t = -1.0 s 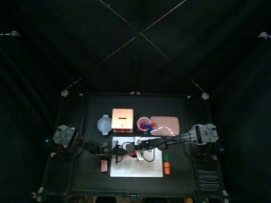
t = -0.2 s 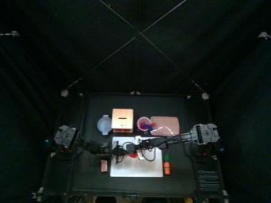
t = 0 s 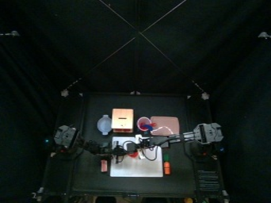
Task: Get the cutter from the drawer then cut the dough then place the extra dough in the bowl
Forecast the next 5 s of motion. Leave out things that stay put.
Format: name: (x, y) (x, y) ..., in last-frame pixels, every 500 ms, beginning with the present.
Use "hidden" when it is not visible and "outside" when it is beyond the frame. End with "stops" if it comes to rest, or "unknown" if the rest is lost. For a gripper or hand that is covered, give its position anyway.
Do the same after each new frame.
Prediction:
red dough cutter: (134, 150) (139, 147) (153, 150) stops
robot's left gripper: (126, 153) (126, 153) (126, 152) (126, 151) (127, 150) (127, 150) (127, 149) (129, 147) (131, 145) stops
robot's right gripper: (133, 149) (139, 144) (153, 149) (152, 152) (152, 150) (151, 150) (150, 148) (147, 145) stops

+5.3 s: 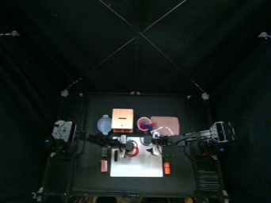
red dough ring: (133, 151) (133, 151) (134, 146) (129, 136) (119, 124) (106, 121) (105, 125) stops
robot's left gripper: (132, 146) (132, 146) (132, 145) (130, 136) (118, 121) (104, 119) (105, 123) (107, 123) (106, 122) (105, 121) (104, 120)

